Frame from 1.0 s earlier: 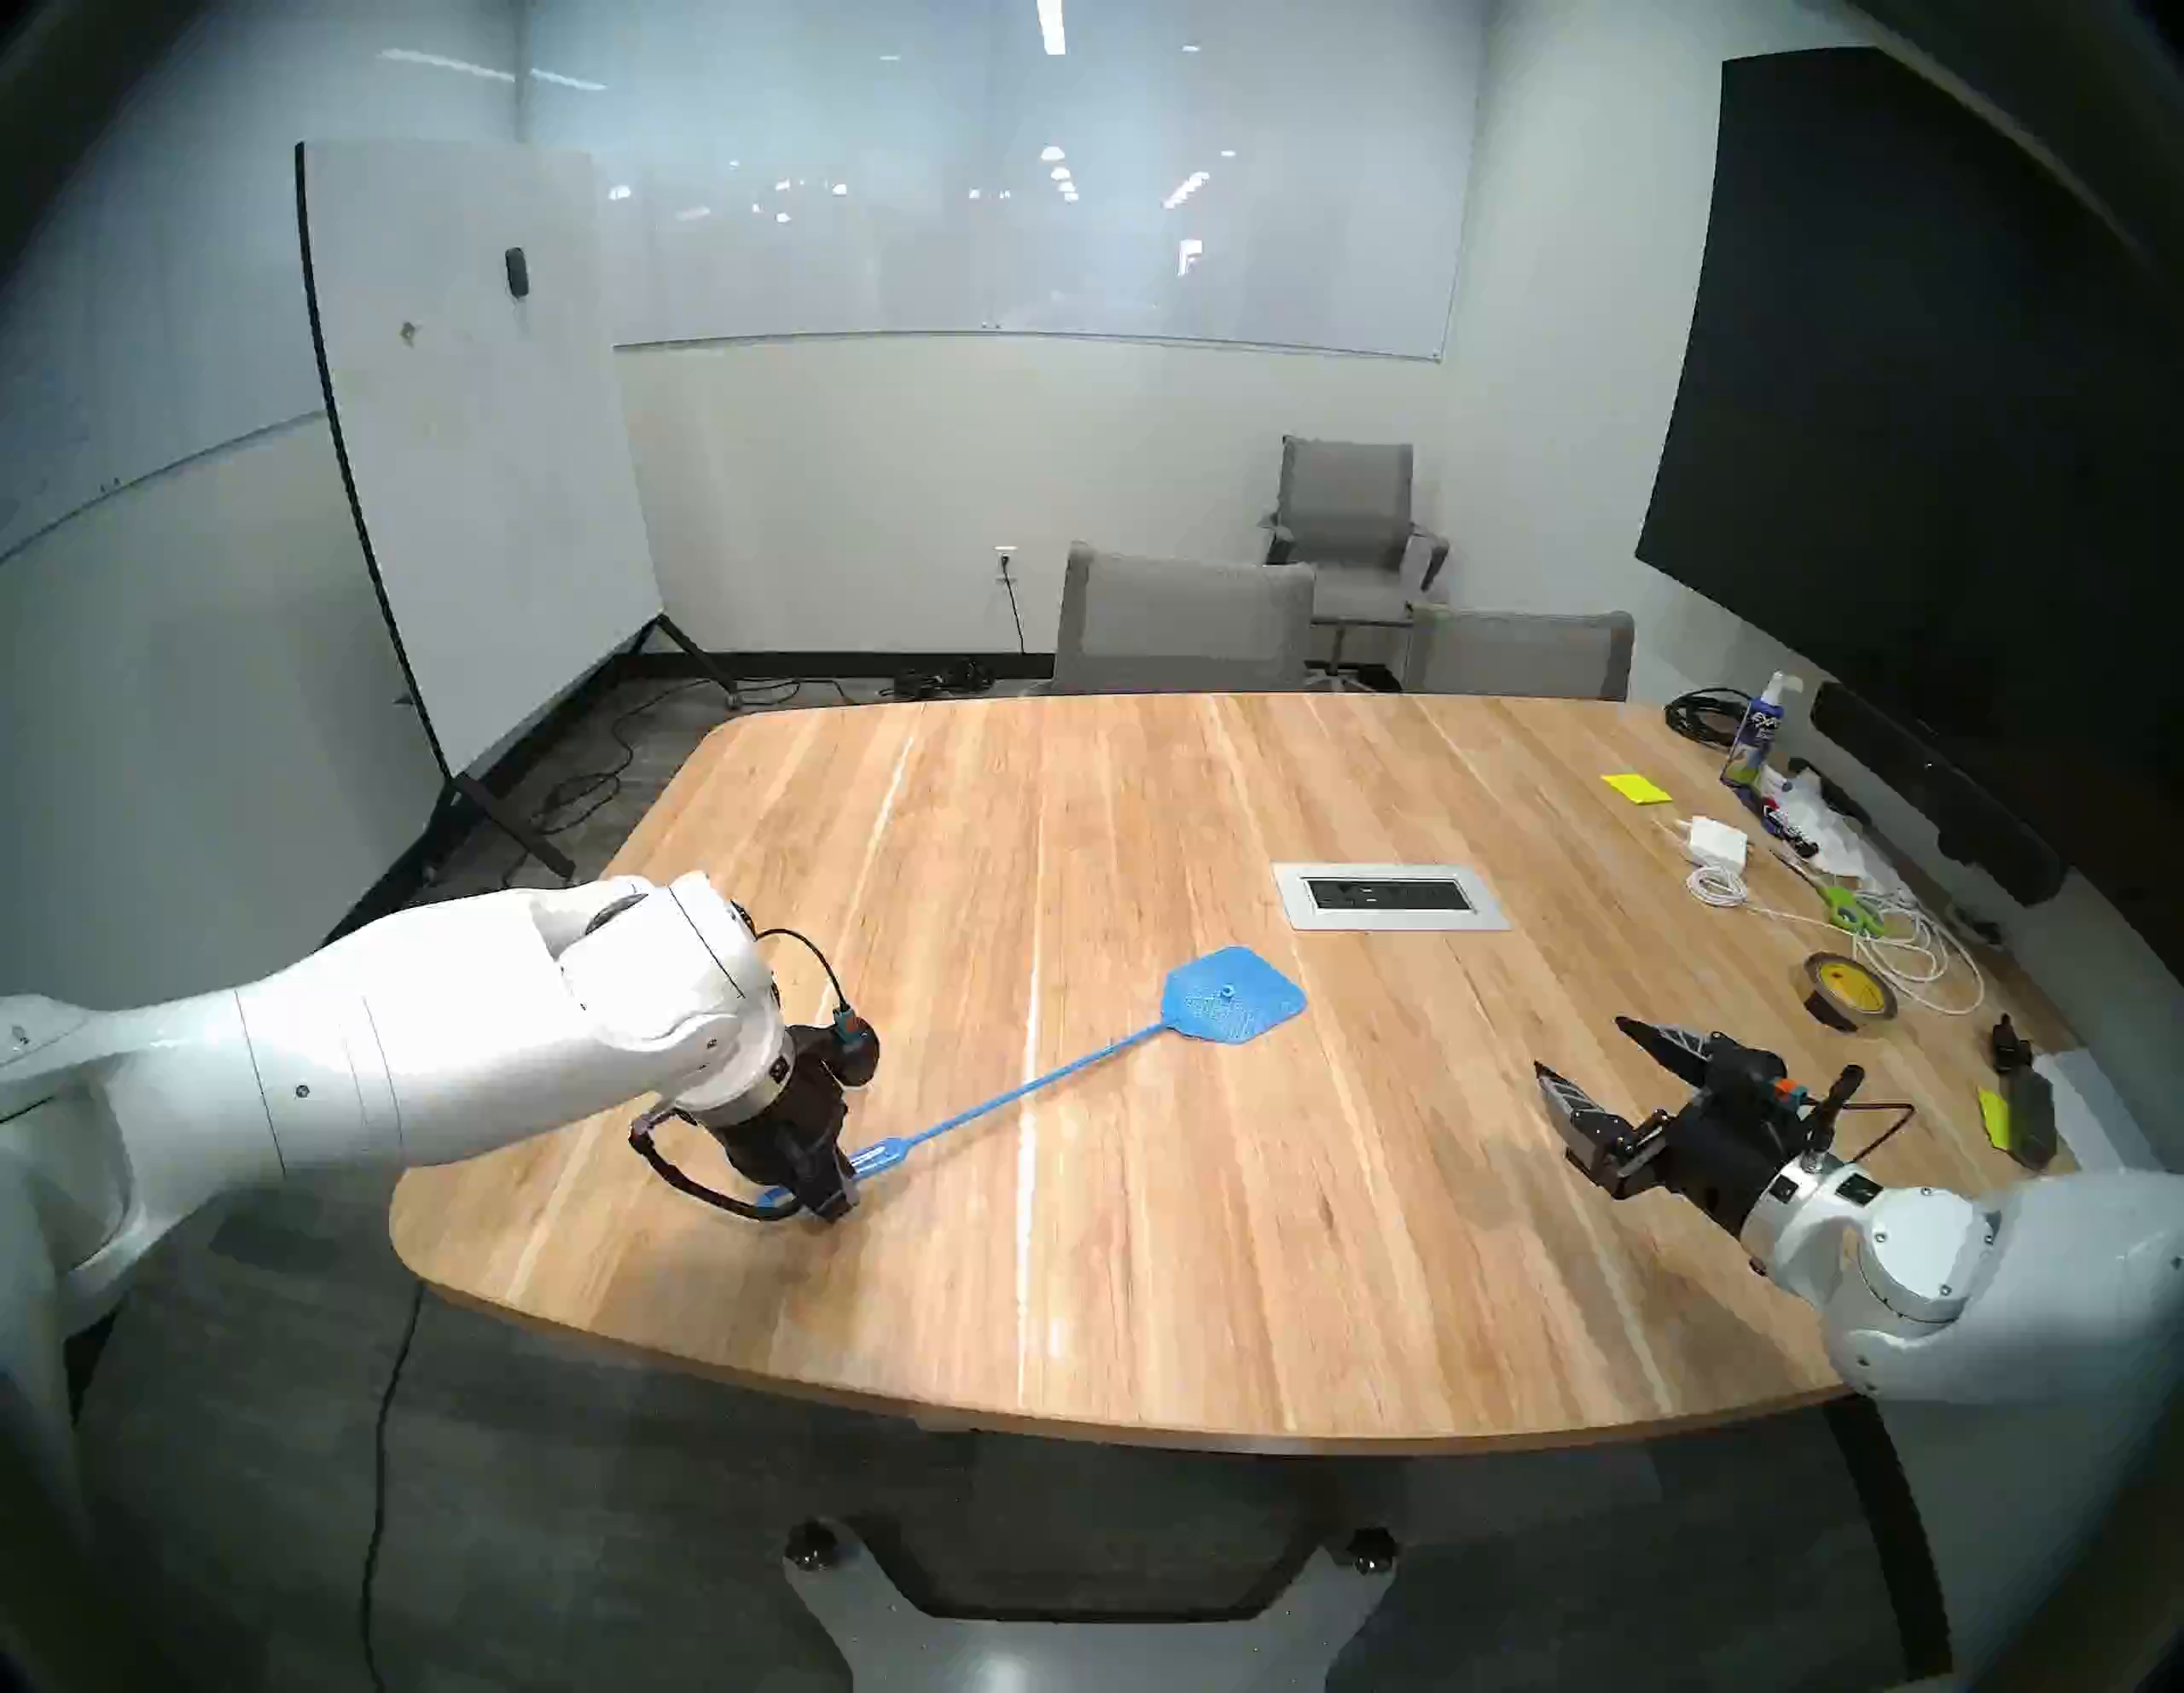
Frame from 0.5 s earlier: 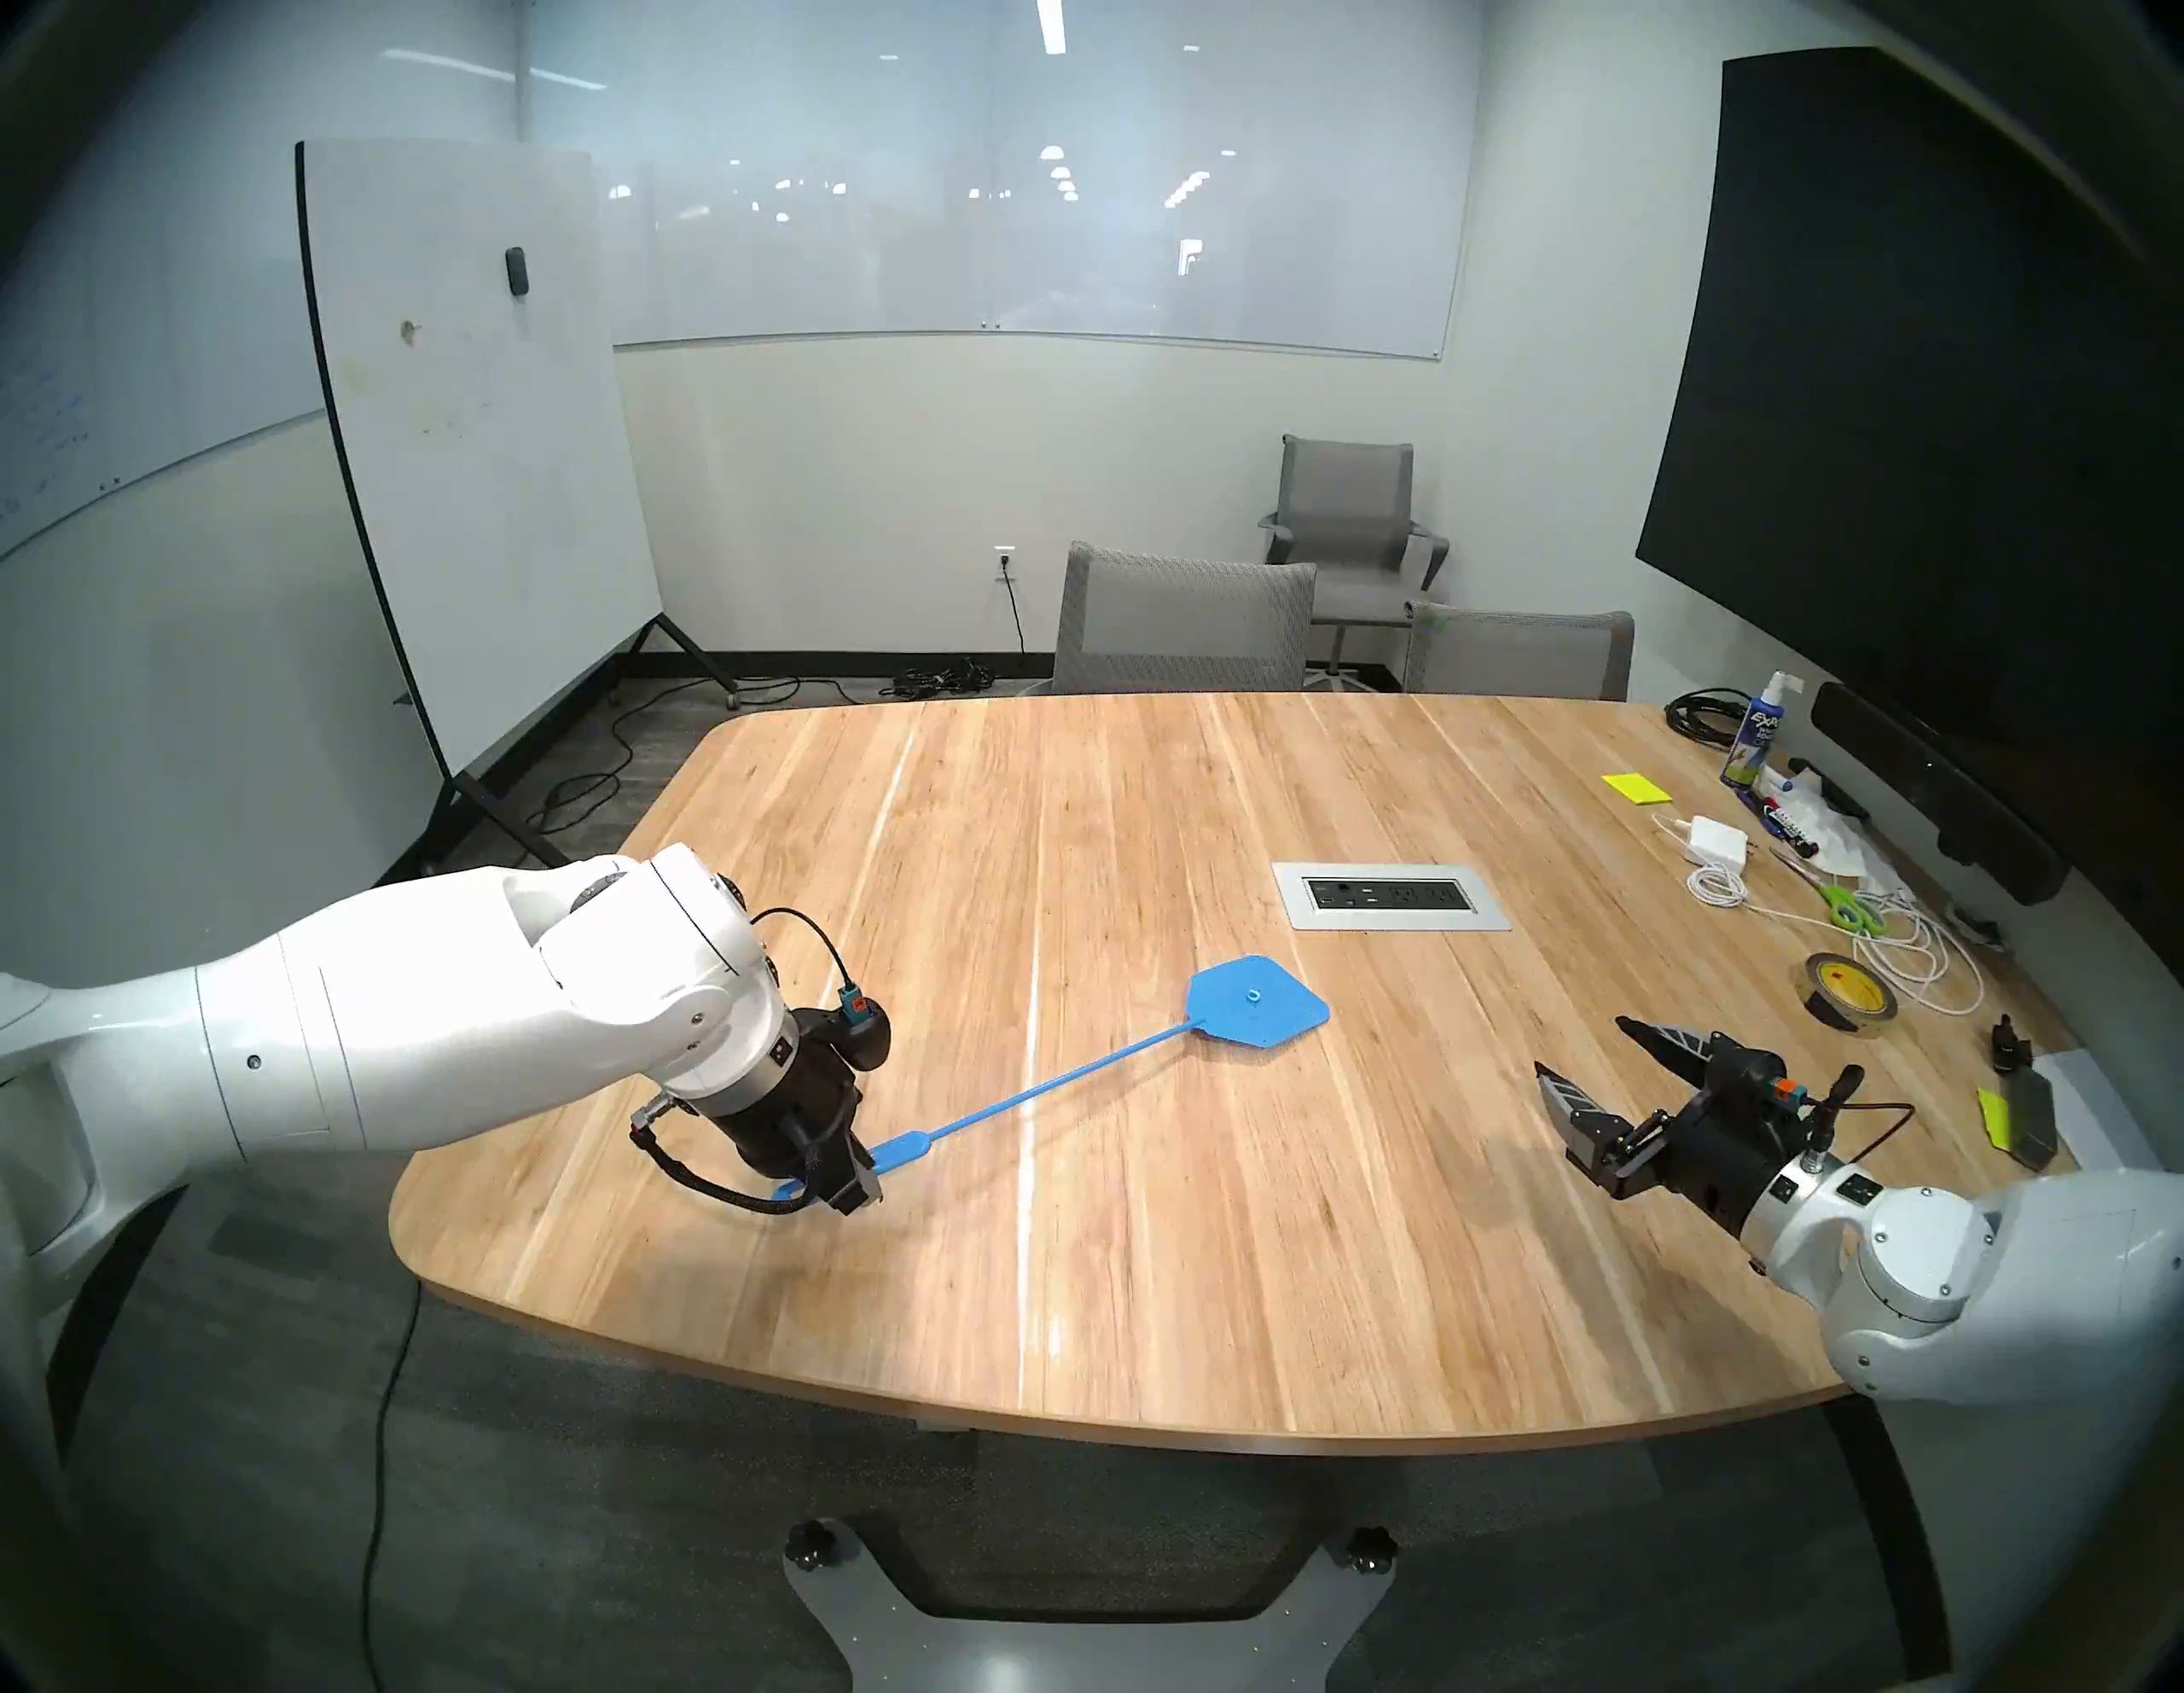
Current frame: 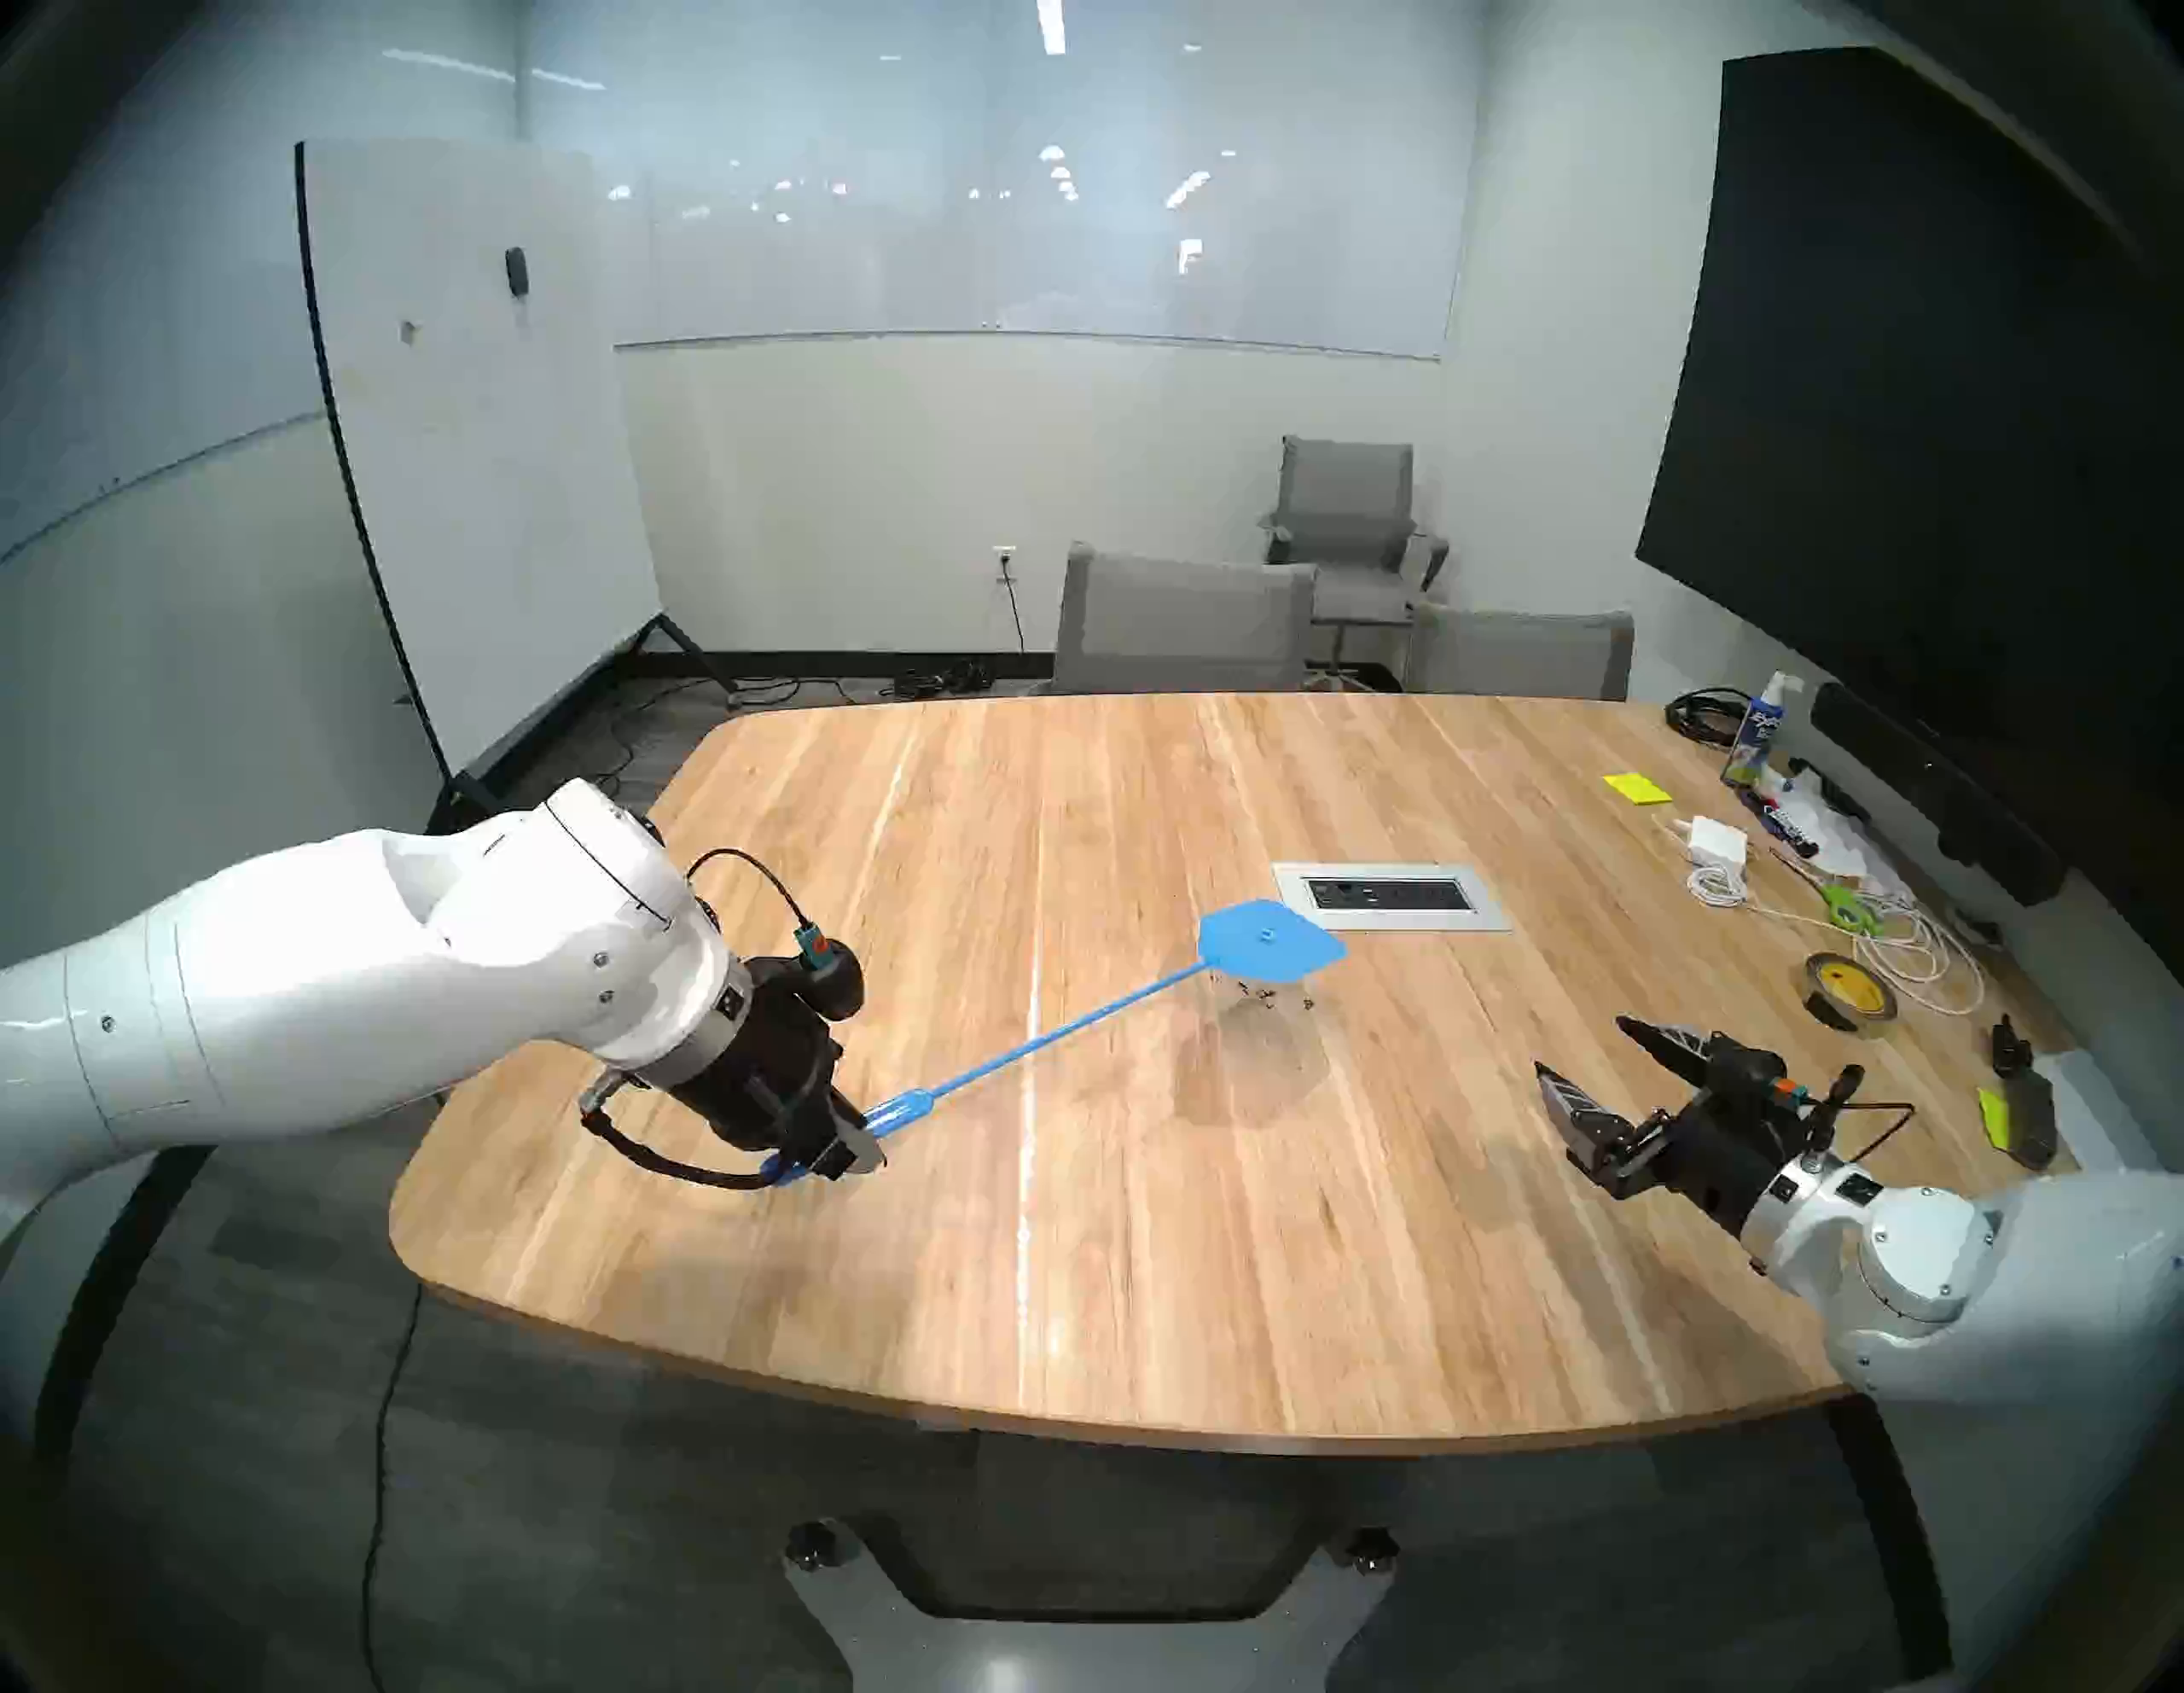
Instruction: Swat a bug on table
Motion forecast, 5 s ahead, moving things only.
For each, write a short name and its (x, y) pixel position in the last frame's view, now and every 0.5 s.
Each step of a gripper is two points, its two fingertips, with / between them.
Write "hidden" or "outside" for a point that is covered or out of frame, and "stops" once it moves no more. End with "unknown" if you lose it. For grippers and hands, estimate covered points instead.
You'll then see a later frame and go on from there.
blue fly swatter: (1071, 1027) (1002, 1034) (932, 1041) (886, 1047) (876, 1052) stops
robot's left gripper: (872, 1153)/(883, 1165) (823, 1201)/(836, 1212) (775, 1228)/(791, 1237) (746, 1188)/(764, 1195) (747, 1176)/(772, 1183) (748, 1175)/(790, 1189) (760, 1188)/(834, 1215) (743, 1216)/(838, 1258) (772, 1155)/(861, 1200) (757, 1147)/(841, 1190) (797, 1182)/(869, 1245)

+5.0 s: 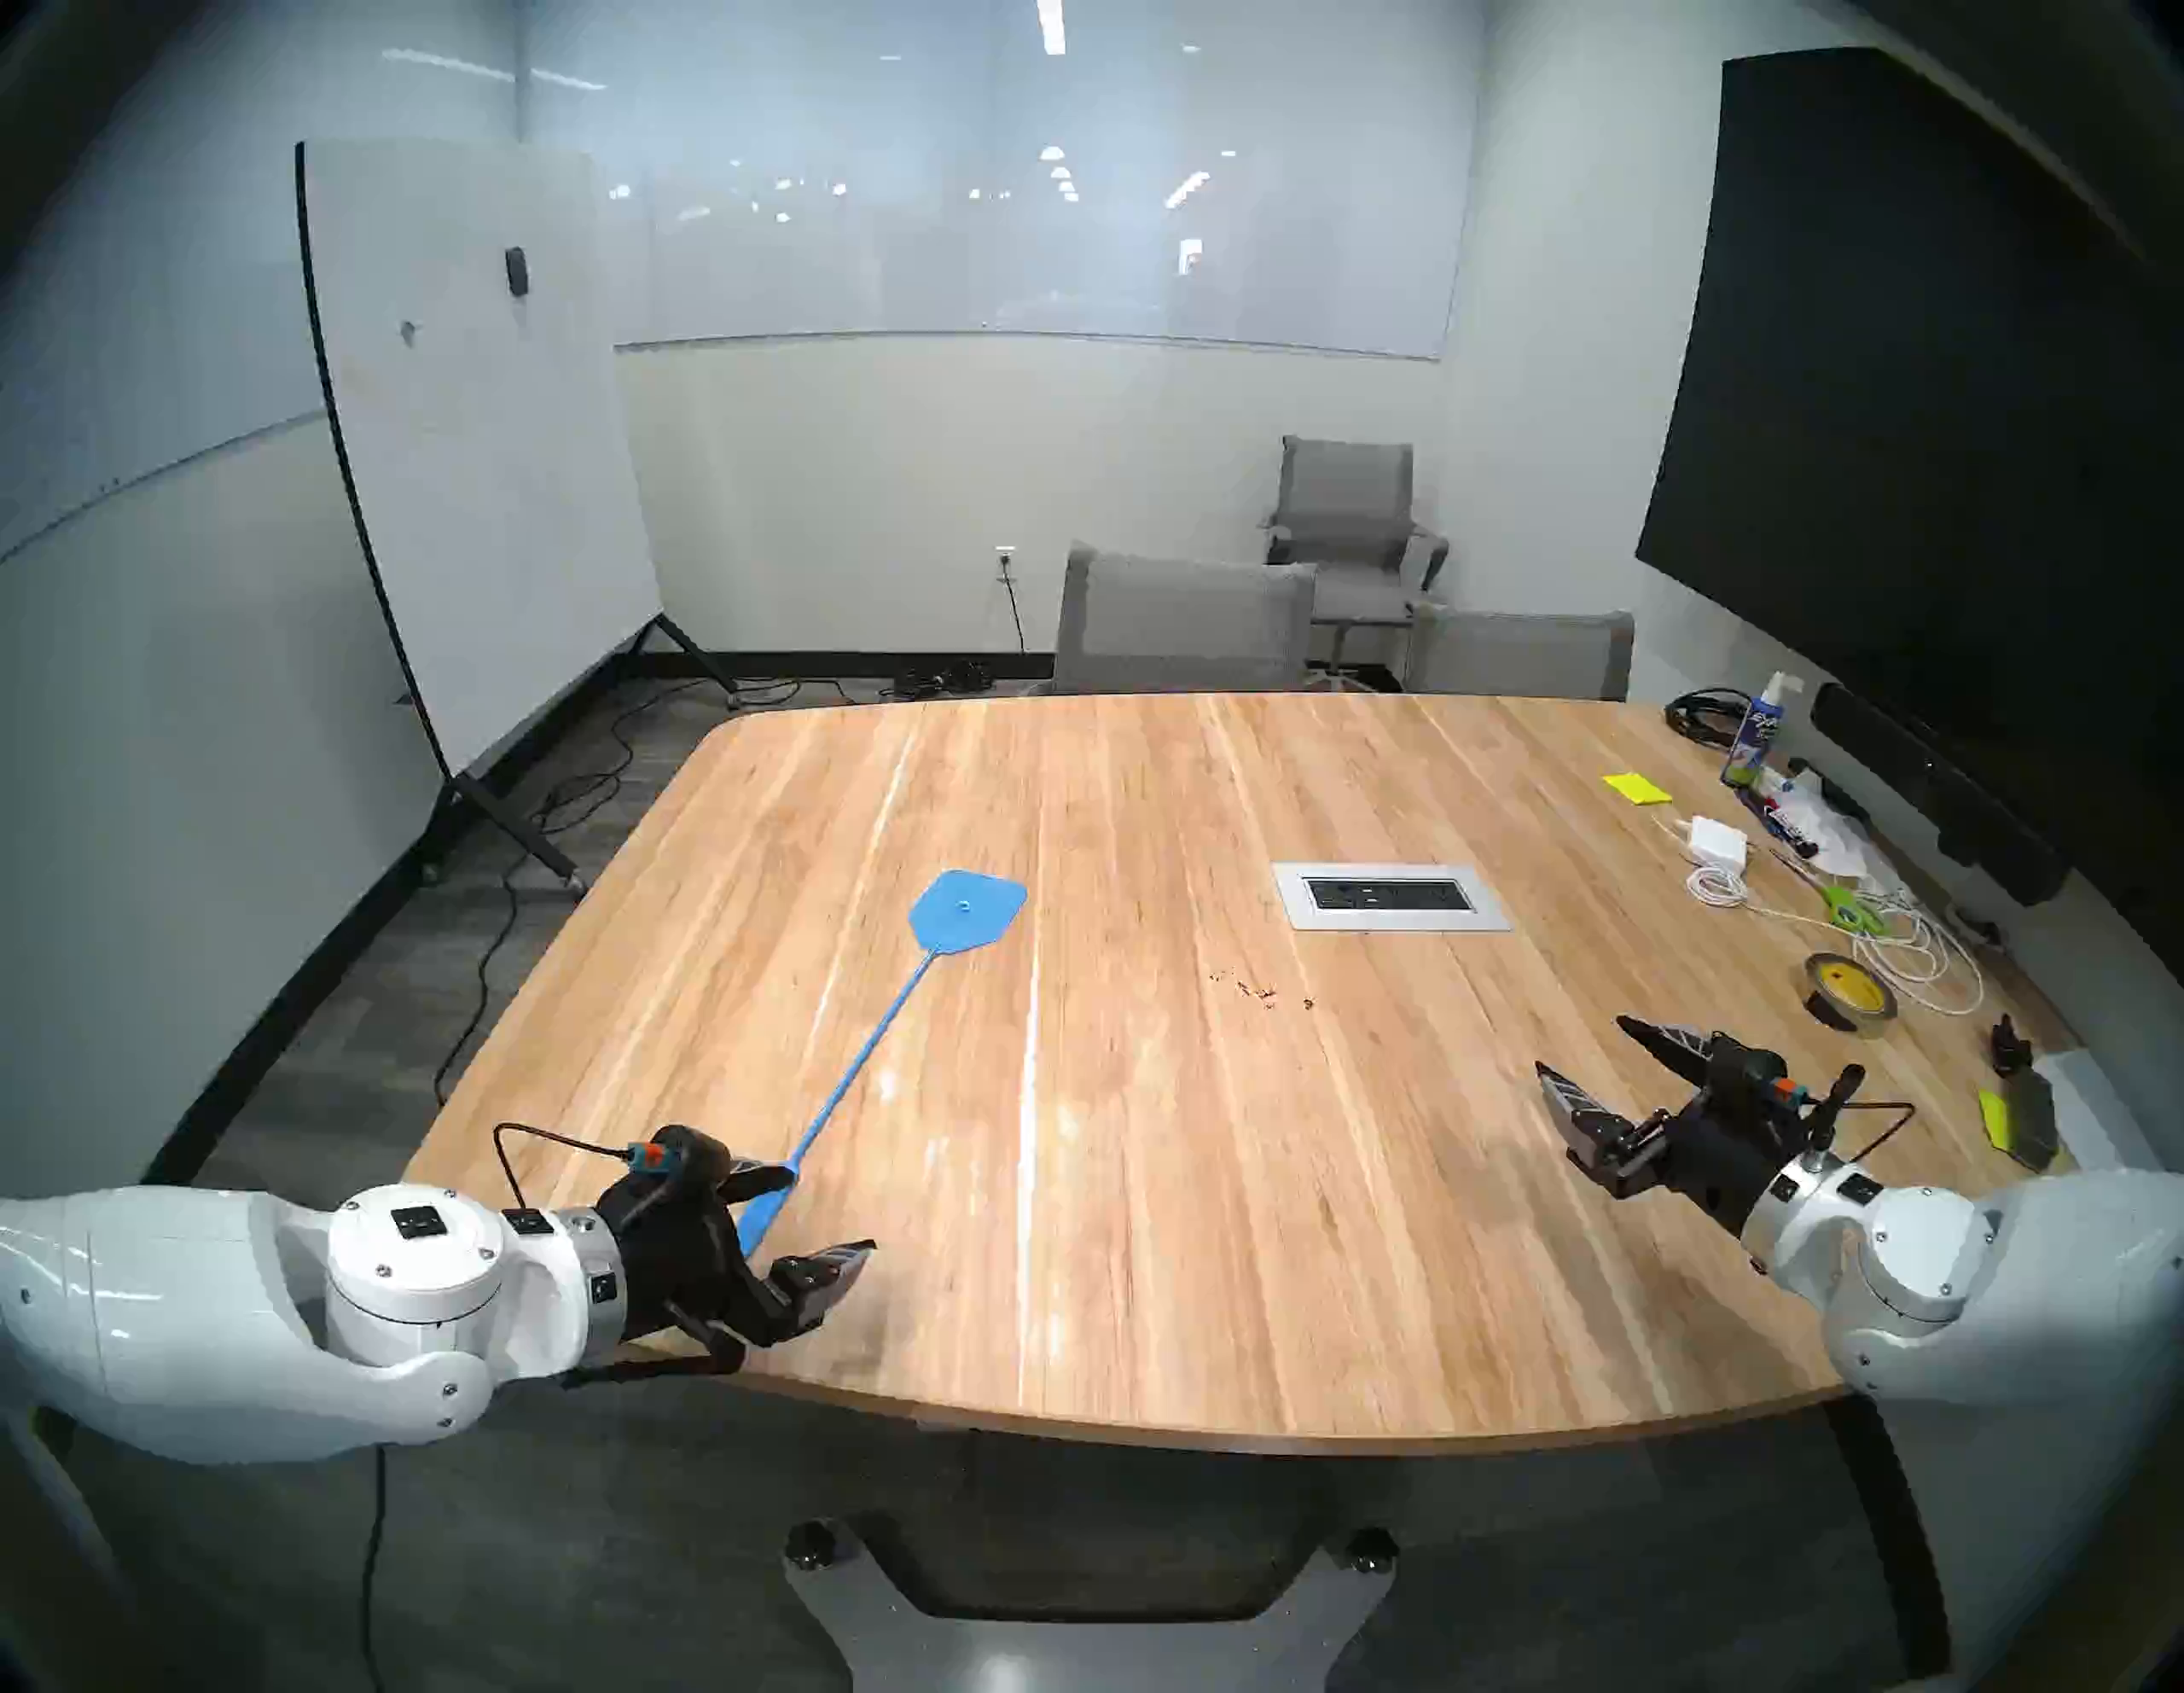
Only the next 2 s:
robot's left gripper: (797, 1182)/(869, 1245) (815, 1161)/(881, 1238) (825, 1132)/(894, 1208) stops

